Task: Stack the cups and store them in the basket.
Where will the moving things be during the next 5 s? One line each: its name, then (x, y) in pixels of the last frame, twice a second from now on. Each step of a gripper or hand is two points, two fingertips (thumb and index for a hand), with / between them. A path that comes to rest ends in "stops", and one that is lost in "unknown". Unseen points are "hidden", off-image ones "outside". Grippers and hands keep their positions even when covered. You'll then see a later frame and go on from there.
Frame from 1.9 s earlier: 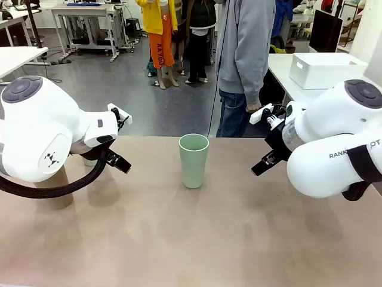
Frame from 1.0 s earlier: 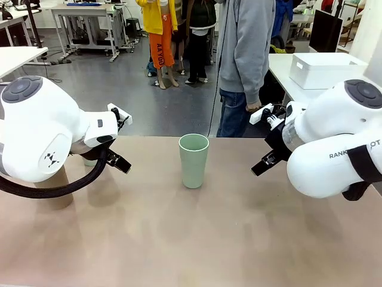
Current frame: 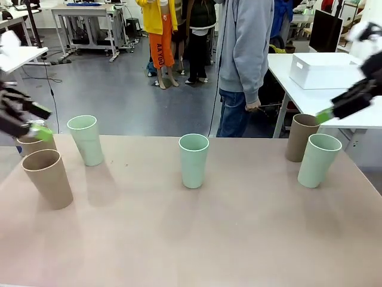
hand on the left: (260, 107)/(256, 110) (260, 107)/(256, 110) (260, 107)/(255, 110) (260, 107)/(256, 110) (260, 107)/(256, 110) (259, 107)/(254, 110) (246, 109)/(241, 111) (214, 120)/(210, 122) (180, 128)/(175, 130) (163, 130)/(159, 131) (158, 132)/(153, 132)
hand on the right: outside outside outside outside outside outside outside outside (236, 112)/(239, 112) (229, 120)/(232, 119) (228, 122)/(231, 122)
robot's left gripper: (56, 136)/(54, 116) outside/(13, 124) (4, 138)/(18, 117) (3, 137)/(16, 119) (3, 139)/(15, 122) stops
robot's right gripper: (329, 106)/(314, 119) (375, 117)/(373, 129) outside outside outside stops

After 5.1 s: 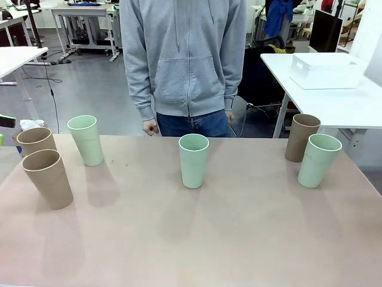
hand on the left: (158, 132)/(152, 133) (162, 135)/(156, 136) (158, 135)/(153, 135) (161, 133)/(156, 133) (164, 130)/(159, 131) (166, 129)/(161, 130) stops
hand on the right: (228, 123)/(231, 123) (230, 123)/(233, 122) (230, 123)/(233, 123) (228, 127)/(232, 127) (230, 128)/(234, 129) stops
robot's left gripper: (2, 139)/(15, 122) (2, 139)/(15, 122) (2, 139)/(15, 122) (2, 138)/(14, 122) outside/(10, 113) outside outside outside/(8, 125) (10, 152)/(22, 138) (20, 158)/(31, 143) (22, 161)/(32, 145)
robot's right gripper: outside outside outside outside (367, 115)/(381, 121) (358, 132)/(371, 142) (355, 134)/(369, 145) (345, 141)/(357, 154) (334, 150)/(343, 165) (327, 156)/(335, 170) (325, 158)/(334, 172)

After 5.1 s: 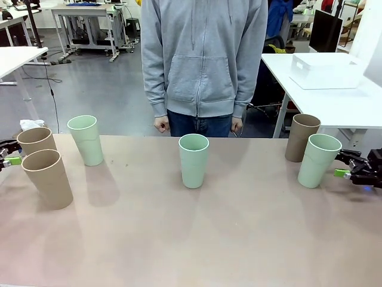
robot's left gripper: (22, 161)/(32, 145) (26, 166)/(36, 151) (30, 168)/(40, 153) (35, 167)/(44, 153) (42, 167)/(51, 153) (47, 169)/(56, 154) (47, 168)/(57, 154) (47, 167)/(57, 154) (52, 164)/(58, 155) (48, 164)/(57, 153) (48, 165)/(57, 154)
robot's right gripper: (326, 158)/(334, 172) (323, 157)/(331, 173) (320, 158)/(327, 173) (317, 159)/(325, 173) (315, 160)/(323, 174) (308, 161)/(316, 175) (308, 159)/(317, 171) (308, 159)/(317, 170) (307, 160)/(312, 167) (307, 159)/(315, 170) (308, 159)/(316, 170)

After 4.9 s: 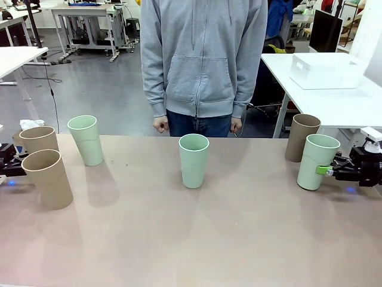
brown cup: (44, 155) (43, 155) (18, 115) (10, 77) (25, 77) (36, 80) (64, 88) (91, 104) (91, 107) (108, 132) (110, 137)
green cup: (317, 161) (317, 161) (329, 136) (335, 128) (332, 133) (331, 130) (326, 124) (316, 131) (315, 133) (304, 143) (299, 139)
robot's left gripper: (48, 165)/(57, 154) (46, 164)/(54, 153) (22, 126)/(31, 116) (14, 85)/(24, 80) (33, 88)/(43, 83) (40, 95)/(53, 88) (76, 102)/(89, 89) (99, 122)/(112, 107) (97, 119)/(109, 105) (115, 153)/(128, 135) (116, 155)/(127, 137)
robot's right gripper: (308, 159)/(316, 170) (308, 158)/(316, 168) (320, 133)/(327, 146) (325, 126)/(329, 140) (323, 130)/(327, 143) (322, 127)/(327, 141) (314, 120)/(322, 135) (304, 128)/(313, 143) (305, 128)/(313, 142) (295, 141)/(301, 155) (289, 136)/(294, 149)

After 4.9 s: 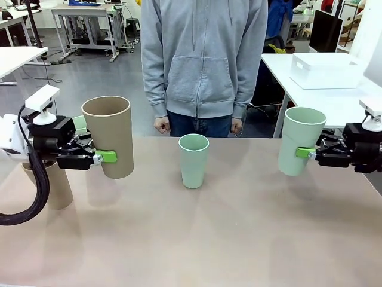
brown cup: (111, 136) (104, 138) (103, 143) stops
brown cup: hidden (301, 138) hidden hidden hidden hidden hidden hidden (312, 28) (310, 70) (307, 109)
green cup: (87, 140) (87, 140) (87, 140) (87, 140) (87, 140) (87, 140) (85, 129) (79, 74) (72, 20) (88, 68) (98, 116)
green cup: (300, 141) (295, 133) (298, 134) stops
hand on the left: (169, 129)/(164, 130) (169, 129)/(164, 130) (169, 130)/(164, 131) (169, 130)/(164, 131) (166, 130)/(161, 131) (147, 125)/(134, 127) (109, 95)/(72, 101) (102, 52)/(68, 50) (95, 9)/(63, 0) (115, 52)/(71, 36) (125, 95)/(77, 84)
hand on the right: (232, 131)/(236, 132) (232, 131)/(236, 132) (233, 131)/(236, 132) (233, 132)/(236, 132) (236, 132)/(240, 132) (259, 126)/(271, 129) (296, 95)/(332, 101) (295, 53)/(329, 50) (294, 12)/(325, 0) (292, 52)/(335, 49) (290, 86)/(338, 86)
robot's left gripper: (117, 156)/(128, 137) (110, 156)/(120, 137) (109, 164)/(119, 145) stops
robot's right gripper: (291, 138)/(296, 152) (285, 130)/(290, 144) (288, 130)/(294, 144) stops

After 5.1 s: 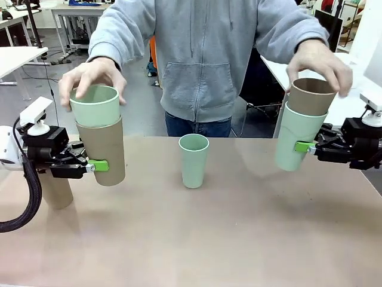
brown cup: (49, 179) (49, 179) (51, 176) (65, 136) (78, 96) (90, 68) (93, 88) (95, 108) stops
green cup: (193, 160) (193, 160) (195, 155) (239, 128) (283, 100) (317, 80) (316, 88) (314, 96) stops
hand on the left: (124, 103)/(78, 97) (75, 123)/(47, 123) (67, 149)/(41, 155) (85, 109)/(45, 110) (102, 69)/(49, 65) (120, 44)/(61, 37) (136, 78)/(104, 76) (152, 113)/(147, 116) (166, 131)/(161, 132) (162, 133)/(158, 134) (158, 135)/(153, 135)
hand on the right: (289, 91)/(337, 90) (187, 120)/(196, 140) (190, 128)/(195, 142) (228, 103)/(250, 112) (265, 78)/(306, 82) (292, 65)/(343, 64) (273, 97)/(301, 97) (255, 130)/(260, 130) (233, 130)/(237, 130) (230, 128)/(233, 128) (229, 124)/(232, 124)

